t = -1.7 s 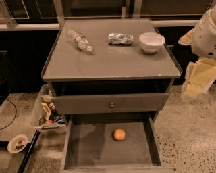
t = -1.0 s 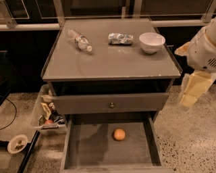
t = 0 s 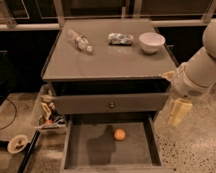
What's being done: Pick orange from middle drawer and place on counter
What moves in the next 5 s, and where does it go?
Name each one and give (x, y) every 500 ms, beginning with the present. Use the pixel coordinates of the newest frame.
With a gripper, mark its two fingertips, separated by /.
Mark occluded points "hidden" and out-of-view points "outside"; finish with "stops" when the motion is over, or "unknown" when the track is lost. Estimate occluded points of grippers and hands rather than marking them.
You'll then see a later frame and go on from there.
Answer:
robot gripper: (161, 75)/(171, 126) (158, 91)/(164, 136) (154, 100)/(158, 143) (149, 106)/(152, 147) (145, 112)/(146, 151) (138, 120)/(138, 156) (135, 124)/(133, 158) (133, 123)/(130, 157) (130, 122)/(125, 154) (126, 121)/(123, 152) (123, 121)/(120, 151)

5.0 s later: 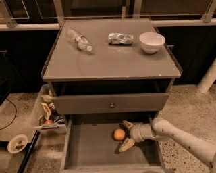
orange: (119, 134) (119, 134) (119, 135) (119, 135) (120, 136) (123, 136) (128, 127) (132, 118) (131, 120) (127, 115) (125, 106)
robot gripper: (123, 121)/(120, 151) (120, 124)/(118, 148) (118, 127)/(116, 144) (117, 129)/(115, 141) (118, 130)/(117, 142) (121, 129)/(119, 142) (126, 119)/(124, 133) (129, 110)/(128, 125) (128, 112)/(127, 127) (123, 107)/(124, 124) (119, 97)/(122, 116)

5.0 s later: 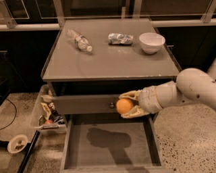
orange: (125, 106) (125, 90) (125, 82) (124, 73) (122, 56) (121, 45) (119, 46) (118, 49) (117, 51) stops
robot gripper: (119, 97)/(122, 116) (119, 80)/(122, 101) (119, 71)/(122, 93) (118, 63)/(120, 84) (117, 46)/(118, 65) (117, 36)/(117, 54) (116, 37)/(115, 53) (115, 41)/(114, 56) (114, 43)/(113, 57) (114, 44)/(113, 58) (114, 45)/(113, 59)

